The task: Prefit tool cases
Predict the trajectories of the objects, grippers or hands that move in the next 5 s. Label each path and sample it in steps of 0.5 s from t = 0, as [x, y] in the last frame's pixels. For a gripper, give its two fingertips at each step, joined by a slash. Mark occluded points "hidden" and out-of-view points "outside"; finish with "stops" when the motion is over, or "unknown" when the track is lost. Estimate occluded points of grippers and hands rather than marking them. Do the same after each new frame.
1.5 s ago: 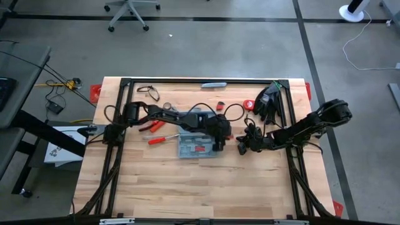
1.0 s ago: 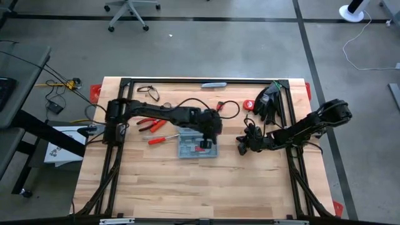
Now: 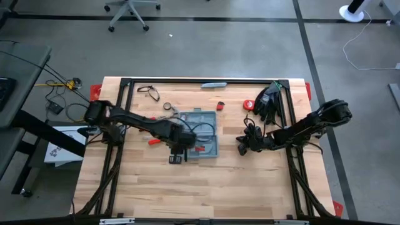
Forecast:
robot's left gripper: [182, 146]/[182, 150] [185, 148]/[185, 151] [186, 147]/[186, 150] [185, 145]/[185, 148] [185, 144]/[185, 147] [186, 145]/[186, 148] [185, 143]/[185, 146] [186, 142]/[186, 145] [187, 144]/[187, 147] [188, 142]/[187, 148] [188, 140]/[188, 146]
robot's right gripper: [236, 138]/[236, 138] [236, 138]/[236, 138] [236, 138]/[236, 138] [236, 138]/[236, 138] [236, 138]/[236, 138] [236, 139]/[236, 139] [236, 139]/[236, 139] [236, 139]/[236, 139] [236, 139]/[236, 139] [236, 139]/[236, 139] [226, 137]/[226, 137]

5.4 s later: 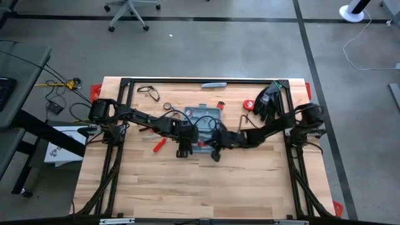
robot's left gripper: [191, 140]/[191, 146] [191, 138]/[191, 145] [191, 140]/[191, 146] [191, 137]/[191, 143] [190, 137]/[190, 144] [189, 136]/[189, 142] [186, 135]/[186, 136] [184, 134]/[184, 134] [186, 135]/[186, 135] [188, 136]/[188, 136] [188, 139]/[188, 139]
robot's right gripper: [205, 142]/[205, 142] [198, 144]/[198, 144] [198, 144]/[198, 144] [198, 144]/[198, 144] [199, 144]/[199, 144] [199, 144]/[199, 144] [198, 143]/[198, 143] [191, 144]/[191, 144] [192, 145]/[192, 145] [195, 143]/[195, 143] [195, 142]/[195, 142]

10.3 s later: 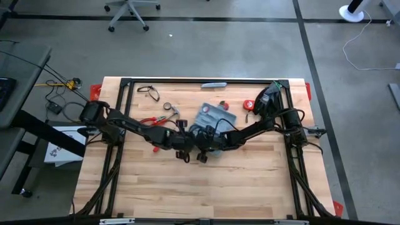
blue-grey plastic tool case: [211, 130] [212, 130] [212, 130] [215, 132] [217, 134] [219, 134] [219, 133] stops
robot's left gripper: [192, 137]/[192, 137] [187, 131]/[187, 131] [185, 140]/[185, 140] [187, 146]/[187, 146] [196, 148]/[196, 148] [196, 148]/[196, 148] [204, 135]/[204, 137] [205, 134]/[203, 141] [206, 135]/[204, 142] [203, 130]/[201, 137] [201, 129]/[199, 136]
robot's right gripper: [195, 143]/[195, 143] [196, 143]/[196, 143] [195, 145]/[195, 145] [196, 147]/[196, 147] [194, 148]/[194, 148] [202, 141]/[202, 141] [217, 135]/[217, 135] stops

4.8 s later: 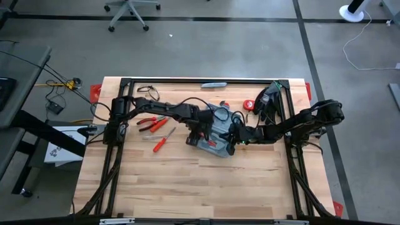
blue-grey plastic tool case: [219, 131] [219, 131] [219, 131] [218, 130] [217, 130] [215, 129] [213, 129] [212, 129] stops
robot's left gripper: [201, 129]/[200, 136] [201, 132]/[199, 139] [200, 132]/[200, 134] [200, 128]/[200, 129] [198, 126]/[198, 127] [193, 132]/[193, 133] [193, 134]/[193, 134] [193, 131]/[193, 135] [192, 131]/[192, 136] [184, 137]/[186, 141] [180, 132]/[183, 136]
robot's right gripper: [219, 136]/[219, 136] [220, 135]/[220, 135] [220, 135]/[220, 135] [220, 136]/[220, 136] [217, 134]/[217, 134] [214, 134]/[214, 134] [202, 138]/[202, 138] [201, 139]/[201, 139] [202, 139]/[202, 139] [199, 143]/[199, 143] [194, 138]/[194, 135]

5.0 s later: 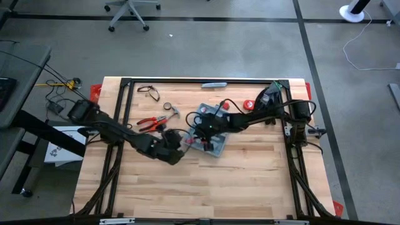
blue-grey plastic tool case: [209, 131] [209, 131] [212, 131] [216, 131] stops
robot's left gripper: [180, 132]/[183, 136] [178, 129]/[181, 132] [186, 135]/[188, 138] [195, 141]/[197, 145] stops
robot's right gripper: [194, 138]/[194, 135] [193, 143]/[192, 138] [193, 142]/[192, 137] [201, 146]/[199, 141] [207, 148]/[205, 143] [204, 147]/[202, 143] [204, 149]/[203, 146] [205, 147]/[204, 144] [201, 145]/[201, 142] stops

